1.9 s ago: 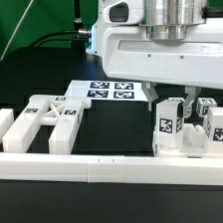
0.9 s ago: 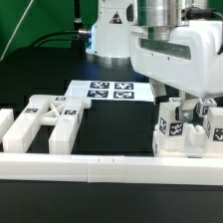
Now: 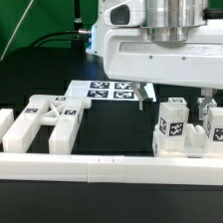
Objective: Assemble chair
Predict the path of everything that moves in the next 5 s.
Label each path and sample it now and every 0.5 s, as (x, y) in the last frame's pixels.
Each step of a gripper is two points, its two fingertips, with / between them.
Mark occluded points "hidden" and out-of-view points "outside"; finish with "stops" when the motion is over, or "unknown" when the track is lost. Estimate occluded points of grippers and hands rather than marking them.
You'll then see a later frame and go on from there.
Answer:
gripper: (151, 111)/(195, 117) (150, 113)/(197, 114) (146, 116)/(188, 112) (158, 114)/(177, 113) (162, 113)/(182, 115) (166, 112)/(183, 116) (174, 111)/(183, 117) (170, 110)/(186, 119) (160, 110)/(197, 120) (153, 113)/(198, 118) (149, 116)/(195, 115)

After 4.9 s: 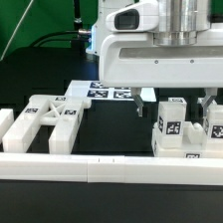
gripper: (149, 116)/(195, 116) (152, 117)/(187, 114) (160, 116)/(179, 115) (162, 115)/(182, 117) (165, 114)/(181, 119) (169, 114)/(179, 120) (163, 112)/(184, 124) (154, 114)/(193, 124) (148, 116)/(193, 121) (147, 119)/(192, 119) (148, 120)/(190, 116)

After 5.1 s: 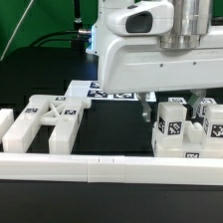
gripper: (153, 119)/(186, 117) (160, 119)/(179, 118) (160, 117)/(181, 119) (162, 116)/(179, 121) (166, 115)/(178, 121) (167, 115)/(177, 122) (158, 112)/(188, 125) (151, 114)/(193, 123) (147, 117)/(192, 120) (146, 119)/(190, 118) (151, 119)/(181, 115)

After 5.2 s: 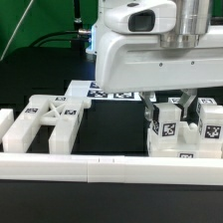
gripper: (156, 118)/(176, 116) (157, 117)/(176, 117) (162, 115)/(182, 119) (164, 114)/(180, 120) (167, 114)/(177, 120) (171, 113)/(173, 120) (168, 113)/(168, 119) (159, 103)/(182, 118) (152, 103)/(189, 114) (158, 94)/(202, 102) (159, 91)/(203, 97)

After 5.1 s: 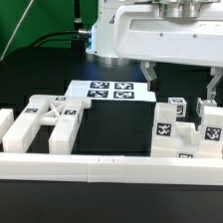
white chair leg: (164, 126) (164, 126) (164, 126) (164, 126) (164, 126) (164, 126) (162, 124) (163, 124) (166, 123) (157, 102) (146, 97)
white chair seat: (186, 142) (186, 142) (186, 142) (186, 142) (186, 142) (186, 142) (184, 141) (184, 140) (185, 139) (174, 120) (165, 111)
gripper: (158, 91)/(202, 97) (146, 94)/(192, 94) (141, 98)/(186, 98) (132, 111)/(175, 113) (134, 119)/(176, 121) (132, 131)/(173, 133) (133, 141)/(172, 144) (146, 142)/(155, 143) (151, 142)/(153, 142) (133, 113)/(135, 113) (131, 109)/(133, 109)

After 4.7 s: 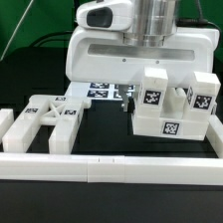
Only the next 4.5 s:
white chair leg: (152, 93) (143, 100) (130, 110) (125, 109) (125, 119) (125, 121) stops
white chair seat: (171, 111) (162, 111) (154, 103) (154, 97) (157, 105) (158, 107) stops
gripper: (133, 111)/(135, 111) (127, 105)/(129, 105) (119, 99)/(121, 99) (121, 87)/(123, 87) (111, 96)/(130, 101) (86, 94)/(123, 102) (70, 93)/(110, 98) (53, 102)/(95, 104) (40, 109)/(84, 111) (44, 113)/(87, 116)

